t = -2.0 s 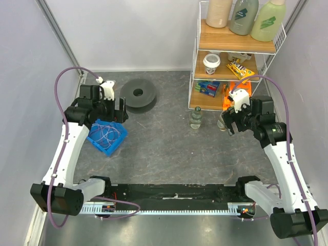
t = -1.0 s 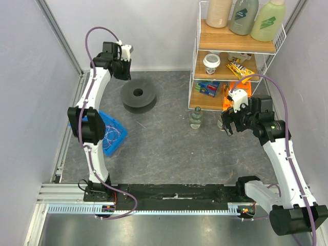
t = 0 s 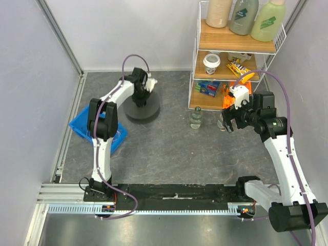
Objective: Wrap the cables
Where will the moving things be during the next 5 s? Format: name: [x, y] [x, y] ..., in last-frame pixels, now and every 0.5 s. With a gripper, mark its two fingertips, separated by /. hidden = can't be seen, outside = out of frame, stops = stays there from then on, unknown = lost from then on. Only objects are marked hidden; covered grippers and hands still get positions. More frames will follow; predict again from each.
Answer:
dark grey spool: [141, 106] [156, 138] stops
robot's left gripper: [144, 107]/[144, 107] [157, 141]/[157, 141] [154, 111]/[155, 112] [99, 114]/[102, 115] [100, 126]/[103, 127] [100, 126]/[102, 127] [100, 130]/[102, 131] [100, 130]/[103, 131] [101, 131]/[102, 131] [104, 131]/[104, 131] [101, 121]/[101, 121]
robot's right gripper: [223, 123]/[239, 114] [223, 123]/[239, 114] [221, 123]/[237, 114] [219, 121]/[234, 112] [216, 122]/[230, 113] [215, 123]/[229, 115] [215, 124]/[229, 116] stops

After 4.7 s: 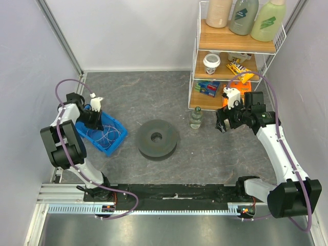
thin pink-red cable: [103, 133] [102, 128] [101, 125] [101, 129] [102, 131] [102, 131] [102, 131] [101, 130] [100, 129] [96, 125] [84, 103]
robot's left gripper: [103, 130]/[103, 130] [99, 112]/[99, 112] [91, 107]/[91, 107] [90, 129]/[90, 129] [90, 130]/[95, 131] [85, 116]/[91, 118] [90, 120]/[96, 122] [92, 117]/[97, 120] [96, 117]/[98, 118] [90, 111]/[90, 111] [59, 68]/[59, 68]

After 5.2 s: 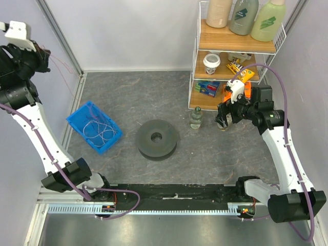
thin pink-red cable: [74, 87] [62, 69] [79, 39] [90, 40] [96, 53] [128, 83] [164, 120] [162, 132] [166, 144] [168, 147] [169, 148]
robot's left gripper: [50, 51]/[50, 51] [38, 23]/[38, 23] outside [98, 5]/[98, 5] [99, 16]/[99, 16] [111, 37]/[111, 37] [165, 103]/[165, 103] [166, 112]/[166, 112] [170, 123]/[170, 123] [172, 127]/[172, 127] [173, 130]/[173, 130]
robot's right gripper: [215, 119]/[228, 109] [213, 118]/[225, 108] [193, 113]/[204, 101] [130, 126]/[135, 107] [106, 107]/[106, 107] [151, 90]/[151, 90] [195, 130]/[196, 128] [187, 135]/[192, 115] [168, 137]/[167, 117] [159, 147]/[154, 139] [155, 139]/[150, 136]

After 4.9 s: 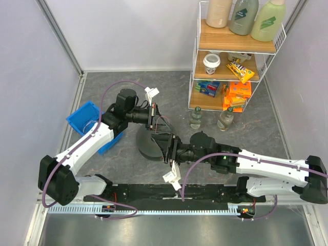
thin pink-red cable: [169, 148] [175, 150] [187, 154] [191, 155] [191, 155] [191, 154] [189, 152] stops
robot's left gripper: [173, 130]/[173, 130] [169, 130]/[173, 130] [140, 107]/[143, 110] [165, 126]/[165, 130] [173, 127]/[174, 129] [175, 121]/[175, 121] [176, 111]/[176, 111] [173, 109]/[173, 109] stops
robot's right gripper: [156, 140]/[151, 136] [153, 136]/[153, 136] [182, 116]/[182, 116] [188, 117]/[188, 117] [186, 120]/[186, 120] [183, 123]/[183, 123] [178, 127]/[179, 124] [180, 125]/[189, 106] [172, 117]/[176, 108] [172, 114]/[173, 111] [173, 113]/[173, 113]

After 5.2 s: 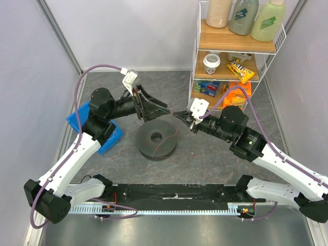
dark grey spool: [157, 140] [157, 140] [157, 140] [159, 140] [155, 144] [152, 147] [153, 145] stops
thin pink-red cable: [189, 151] [192, 152] [195, 152] [196, 152] [198, 152] [200, 152] [195, 153] [191, 155] [188, 156] stops
robot's left gripper: [167, 105]/[169, 110] [139, 108]/[148, 112] [142, 123]/[149, 124] [151, 130]/[152, 130] [142, 122]/[142, 122] [147, 149]/[147, 149] [150, 144]/[150, 151] [132, 107]/[139, 120] [140, 120]/[144, 136] [148, 128]/[149, 140] [151, 129]/[151, 139]
robot's right gripper: [174, 113]/[174, 113] [193, 103]/[193, 103] [203, 104]/[203, 104] [206, 104]/[206, 104] [210, 101]/[210, 101] [200, 115]/[200, 115] [179, 124]/[179, 124] [165, 133]/[165, 133] [159, 138]/[159, 138] [159, 135]/[159, 135] [157, 134]/[157, 134]

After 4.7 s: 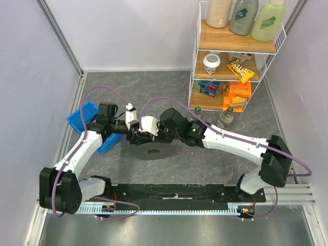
dark grey spool: [153, 145] [153, 145] [153, 144] [153, 144] [153, 144] [152, 140] [155, 139] [155, 138] [156, 138] [157, 138] [154, 136]
robot's left gripper: [149, 129]/[150, 139] [151, 129]/[151, 139] [152, 132]/[153, 139] [153, 133]/[153, 136] [154, 134]/[154, 134] [153, 129]/[153, 129] [156, 131]/[156, 131] [156, 130]/[156, 130] [157, 123]/[157, 133] [158, 129]/[158, 130] [154, 124]/[154, 124]
robot's right gripper: [157, 134]/[157, 134] [157, 136]/[157, 136] [157, 134]/[157, 134] [157, 135]/[157, 135] [157, 140]/[159, 133] [165, 133]/[169, 120] [160, 135]/[162, 124] [160, 130]/[160, 130] [161, 130]/[161, 130] [161, 130]/[161, 130] [161, 124]/[166, 111]

